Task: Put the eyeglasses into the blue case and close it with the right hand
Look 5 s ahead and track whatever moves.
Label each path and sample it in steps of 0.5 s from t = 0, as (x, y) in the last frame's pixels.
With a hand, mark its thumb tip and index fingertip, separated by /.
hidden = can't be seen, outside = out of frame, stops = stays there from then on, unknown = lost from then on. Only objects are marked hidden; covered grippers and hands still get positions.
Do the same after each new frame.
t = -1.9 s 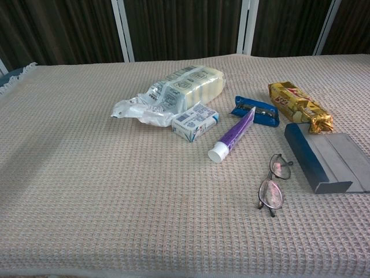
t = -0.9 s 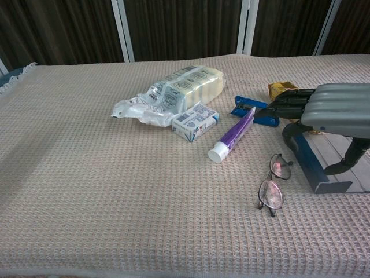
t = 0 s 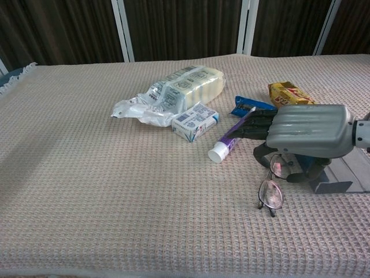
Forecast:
wire-frame eyeglasses: (275, 183) (274, 184) (269, 180) (271, 168) (301, 143) (356, 139) (361, 149) (344, 155) (330, 159) (321, 160) (321, 160)
silver and black robot hand: (287, 179)/(270, 168) (277, 185)/(261, 174) (272, 182)/(266, 174) (270, 167)/(273, 163) (301, 141)/(304, 136) (358, 134)/(358, 128) (366, 146)/(368, 140) (349, 150)/(351, 145) (337, 156)/(329, 149) (339, 157)/(299, 141) (337, 150)/(291, 130)

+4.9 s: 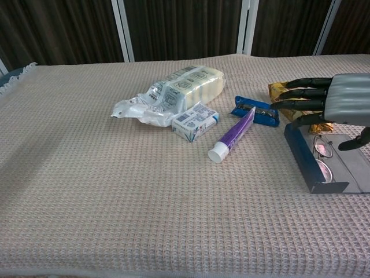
wire-frame eyeglasses: (321, 160) (321, 160) (316, 159) (308, 163) (279, 165) (274, 165) (274, 165) (274, 165) (274, 165) (274, 165) (264, 161)
blue glasses case: (327, 160) (327, 160) (327, 160) (323, 162) (301, 166) (296, 166) (296, 166) (296, 166) (296, 166) (295, 166) (286, 163)
silver and black robot hand: (339, 148)/(291, 129) (325, 157)/(290, 136) (313, 156)/(294, 144) (304, 157)/(294, 145) (276, 160)/(268, 145) (290, 154)/(257, 129) (348, 169)/(326, 150) (353, 178)/(329, 159) (342, 182)/(321, 168) (336, 180)/(318, 167) (325, 179)/(314, 169)

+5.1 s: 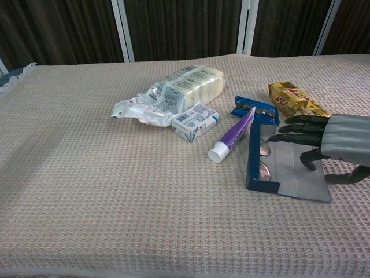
wire-frame eyeglasses: (262, 160) (248, 153) (248, 152) (257, 155) (282, 167) (286, 173) (279, 167) hidden hidden hidden hidden
blue glasses case: (285, 163) (270, 157) (267, 156) (273, 158) (295, 169) (296, 171) (288, 166) (280, 163) (278, 161) stops
purple tube with white cap: (233, 136) (220, 132) stops
silver and black robot hand: (323, 178)/(314, 170) (305, 168)/(298, 159) (300, 164)/(292, 156) (305, 164)/(297, 158) (325, 177)/(323, 172) (313, 172)/(310, 166) (296, 162)/(290, 153) (282, 158)/(275, 147) (276, 155)/(263, 141) (281, 150)/(259, 127) (332, 145)/(315, 71)

